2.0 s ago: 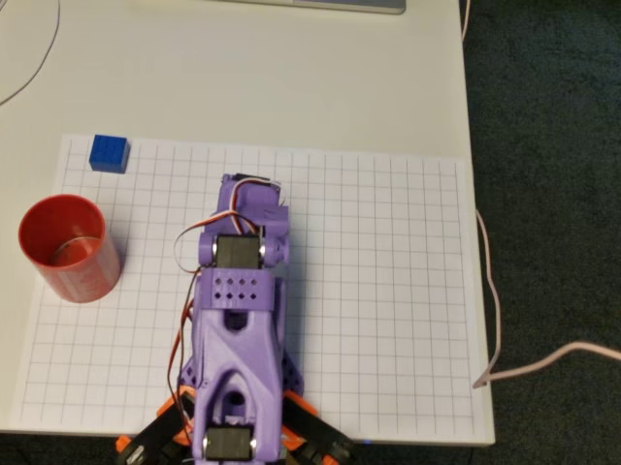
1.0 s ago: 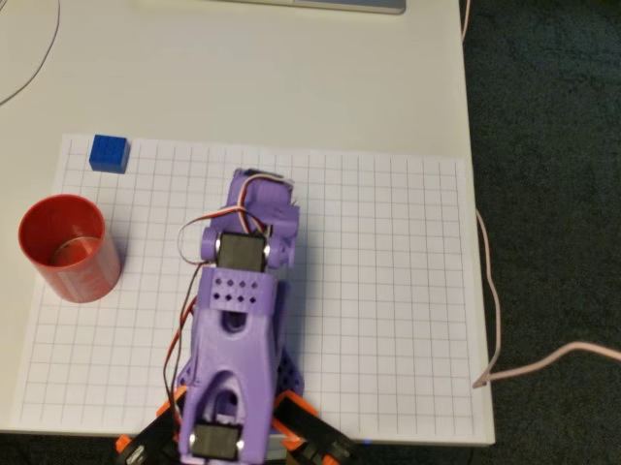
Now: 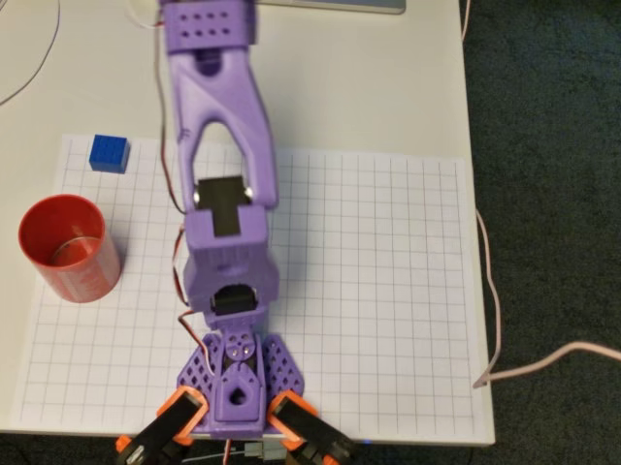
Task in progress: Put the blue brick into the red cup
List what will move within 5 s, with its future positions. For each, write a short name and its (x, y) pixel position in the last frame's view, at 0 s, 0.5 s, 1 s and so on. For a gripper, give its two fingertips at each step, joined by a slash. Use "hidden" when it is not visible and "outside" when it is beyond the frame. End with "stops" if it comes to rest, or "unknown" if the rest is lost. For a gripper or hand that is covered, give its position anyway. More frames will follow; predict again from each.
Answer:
blue brick: (110, 154) (110, 154) (110, 154) (110, 154) (110, 154) (110, 154) (110, 154) (111, 154) (113, 152) (126, 132) hidden
gripper: (206, 90)/(206, 90) (88, 113)/(88, 113) (87, 126)/(87, 126) (90, 147)/(90, 147) (89, 147)/(93, 112) (96, 148)/(108, 74) (105, 172)/(119, 102) (108, 179)/(117, 119) (115, 172)/(119, 152) (126, 139)/(132, 118) (130, 55)/(126, 26)

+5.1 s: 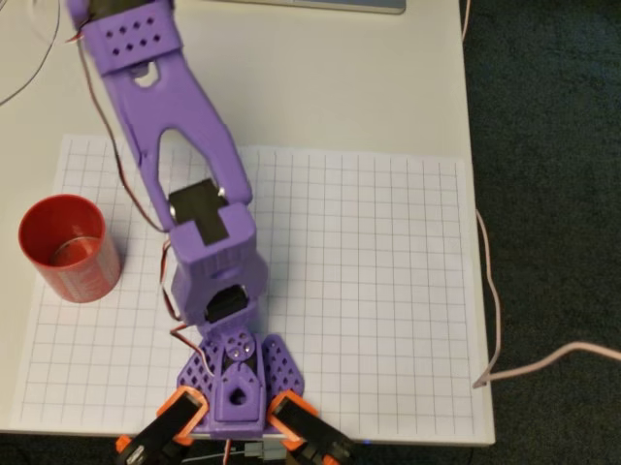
blue brick: hidden hidden hidden (40, 213) (62, 232) (76, 250) (79, 256) stops
gripper: (112, 61)/(103, 31) (20, 183)/outside (52, 236)/(28, 211) (63, 224)/(40, 200) (81, 230)/(59, 206) (91, 241)/(35, 175) (93, 245)/(58, 205) (73, 196)/(72, 195) (278, 28)/(278, 28) (264, 118)/(264, 118) (274, 158)/(274, 158)

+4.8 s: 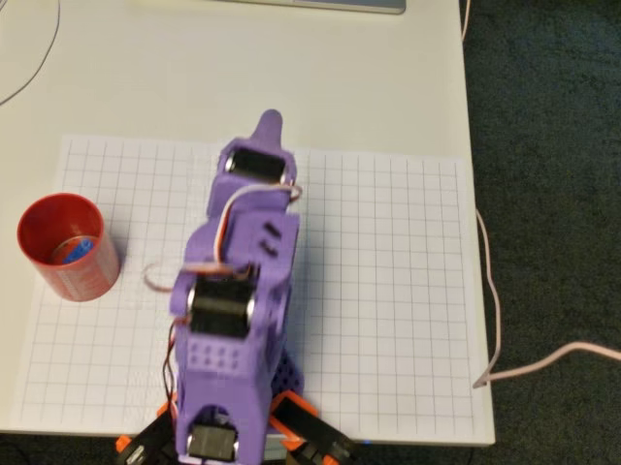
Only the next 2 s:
gripper: (270, 117)/(270, 117) (270, 209)/(270, 209) stops

